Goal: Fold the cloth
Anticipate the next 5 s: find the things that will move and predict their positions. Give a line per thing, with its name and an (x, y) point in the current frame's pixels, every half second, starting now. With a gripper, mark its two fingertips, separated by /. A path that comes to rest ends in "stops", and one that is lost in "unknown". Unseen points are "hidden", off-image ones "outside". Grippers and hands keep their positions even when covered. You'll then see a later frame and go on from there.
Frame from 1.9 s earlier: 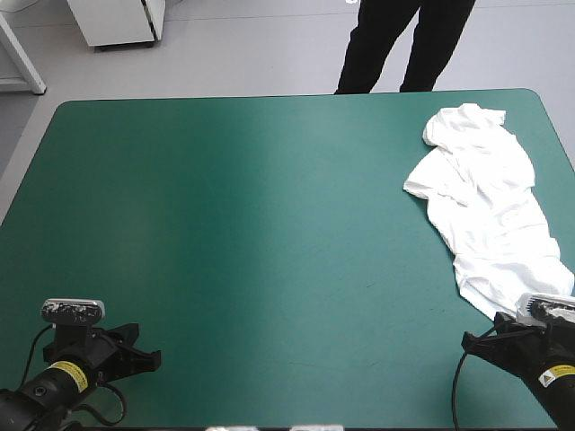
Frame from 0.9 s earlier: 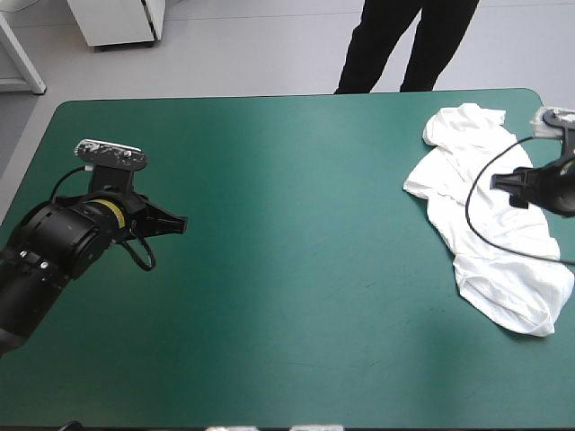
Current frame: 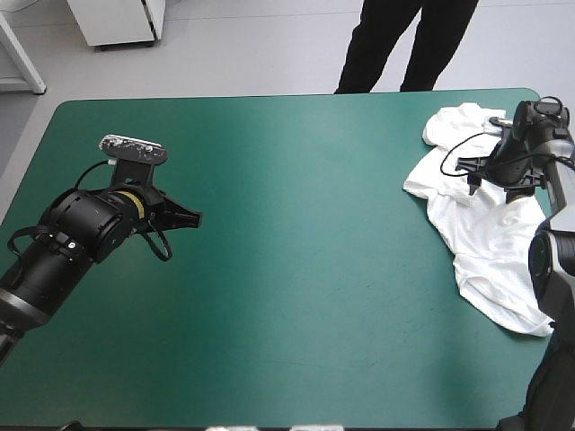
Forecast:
white T-shirt: (492, 214) (492, 214) (482, 214) (411, 215) (363, 239) (320, 267) (296, 284) stops
left gripper: (154, 194)/(159, 195) (155, 194)/(160, 195) (155, 194)/(160, 195) (155, 194)/(160, 195) (155, 194)/(160, 195) (155, 194)/(160, 195) (159, 205)/(167, 207) (170, 231)/(185, 235) (180, 258)/(203, 263) (192, 272)/(214, 279) (206, 279)/(219, 283)
right gripper: (471, 194)/(508, 202) (481, 205)/(503, 209) (468, 204)/(472, 206) (363, 221)/(368, 222) (313, 247)/(324, 244) (274, 274)/(291, 266) (274, 292)/(297, 282) (329, 296)/(357, 287) (383, 300)/(417, 293) (403, 302)/(438, 295) (405, 309)/(440, 303)

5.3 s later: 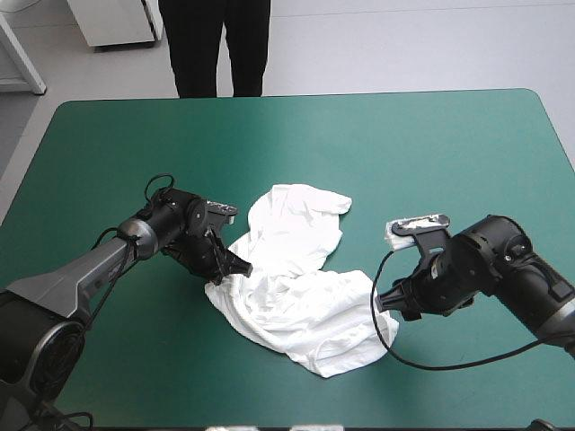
white T-shirt: (296, 284) (296, 284) (296, 284) (297, 282) (302, 261) (292, 188) (281, 141) (296, 172) (311, 203) (320, 222) (320, 222)
left gripper: (215, 282)/(219, 283) (215, 282)/(219, 283) (215, 282)/(219, 283) (209, 281)/(213, 282) (193, 235)/(198, 236) (147, 114)/(151, 118) (124, 55)/(130, 60) (172, 97)/(177, 100) (220, 138)/(225, 140) (236, 149)/(246, 151) (206, 117)/(229, 123)
right gripper: (406, 319)/(441, 312) (382, 334)/(413, 327) (370, 338)/(392, 332) (378, 334)/(389, 331) (400, 283)/(405, 282) (457, 145)/(462, 141) (492, 65)/(500, 61) (460, 105)/(475, 104) (428, 145)/(450, 147) (412, 160)/(442, 164) (418, 141)/(457, 145)

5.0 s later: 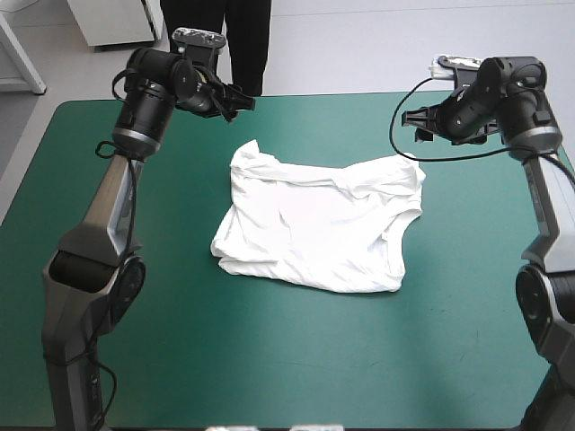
white T-shirt: (320, 222) (320, 222) (320, 222) (320, 222) (320, 222) (320, 222) (320, 222) (320, 222) (317, 221) (305, 222) (294, 175)
left gripper: (207, 116)/(230, 121) (161, 185)/(184, 193) (143, 235)/(166, 241) (168, 233)/(189, 241) (204, 240)/(223, 247) (212, 244)/(225, 248) (219, 247)/(227, 250) (223, 250)/(228, 251) (211, 244)/(216, 245) (164, 196)/(168, 198) (45, 52)/(51, 57)
right gripper: (419, 140)/(457, 144) (401, 197)/(441, 198) (397, 243)/(436, 243) (396, 251)/(434, 252) (395, 253)/(432, 254) (390, 262)/(423, 261) (386, 270)/(414, 269) (385, 277)/(404, 276) (397, 268)/(403, 267) (431, 207)/(436, 206) (495, 76)/(501, 71)

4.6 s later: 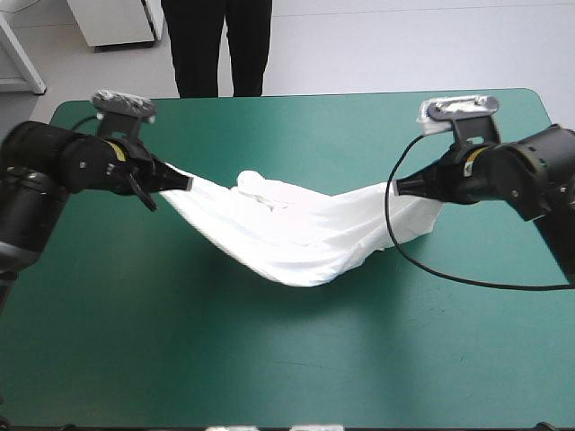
white T-shirt: (304, 224) (292, 165) (312, 204) (332, 246) (334, 262) (329, 260) stops
left gripper: (155, 174)/(160, 176) (21, 26)/(28, 32) (70, 75)/(76, 79) (123, 129)/(128, 132) (177, 172)/(181, 174) (208, 185)/(216, 187) (204, 180)/(222, 183) (163, 156)/(190, 160) (141, 163)/(171, 167) (142, 191)/(172, 196) (143, 191)/(171, 195)
right gripper: (437, 191)/(442, 190) (508, 52)/(513, 46) (488, 88)/(493, 84) (466, 129)/(472, 126) (438, 163)/(444, 163) (421, 178)/(430, 179) (412, 178)/(436, 180) (434, 189)/(470, 193) (453, 228)/(491, 233) (455, 269)/(485, 275) (453, 277)/(462, 277)

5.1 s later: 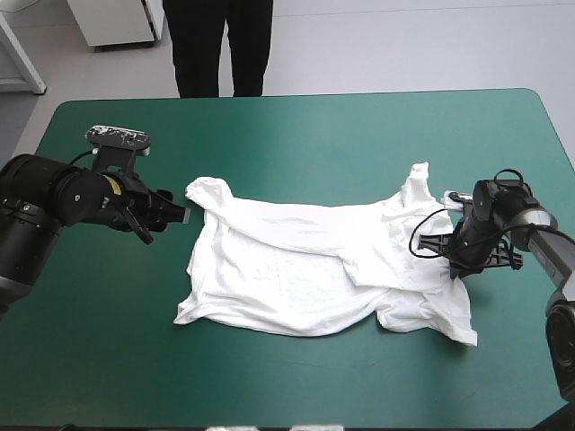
white T-shirt: (330, 260) (370, 250) (414, 233) (422, 224) stops
left gripper: (144, 191)/(170, 195) (146, 190)/(167, 194) (146, 190)/(167, 194) (146, 190)/(167, 194) (146, 191)/(167, 194) (146, 192)/(167, 196) (155, 198)/(176, 203) (201, 222)/(218, 231) (248, 224)/(262, 233) (263, 234)/(271, 239) (268, 237)/(273, 239)
right gripper: (454, 277)/(459, 277) (515, 236)/(520, 237) (554, 181)/(560, 182) (543, 152)/(554, 155) (514, 159)/(546, 170) (478, 201)/(515, 209) (451, 241)/(491, 248) (458, 278)/(497, 286) (459, 285)/(499, 293) (458, 285)/(498, 293) (425, 296)/(462, 301)

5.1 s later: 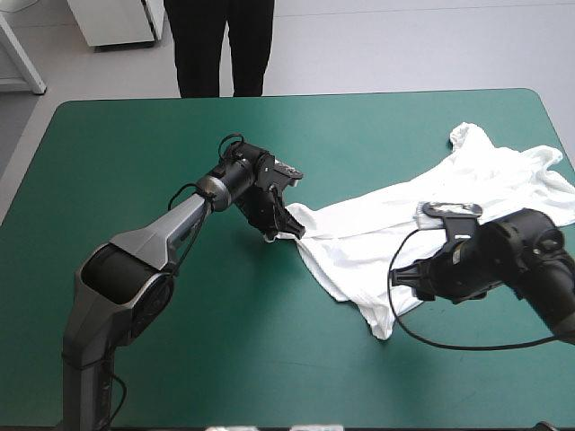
white T-shirt: (422, 224) (422, 224) (422, 224) (422, 224) (412, 212) (368, 187) (337, 163) (309, 171) (328, 110) (310, 76) (310, 125)
left gripper: (269, 237)/(273, 239) (269, 237)/(273, 239) (269, 237)/(273, 239) (269, 237)/(273, 239) (241, 202)/(245, 204) (182, 118)/(187, 121) (98, 37)/(104, 38) (72, 0)/(78, 0) (168, 0)/(174, 0) (182, 12)/(187, 12) (200, 110)/(205, 112)
right gripper: (420, 298)/(456, 302) (365, 319)/(400, 315) (369, 334)/(398, 332) (376, 331)/(387, 330) (399, 276)/(405, 275) (432, 163)/(438, 160) (498, 64)/(503, 58) (513, 5)/(519, 3) (441, 0)/(448, 0) (420, 14)/(425, 14) (399, 133)/(405, 132)

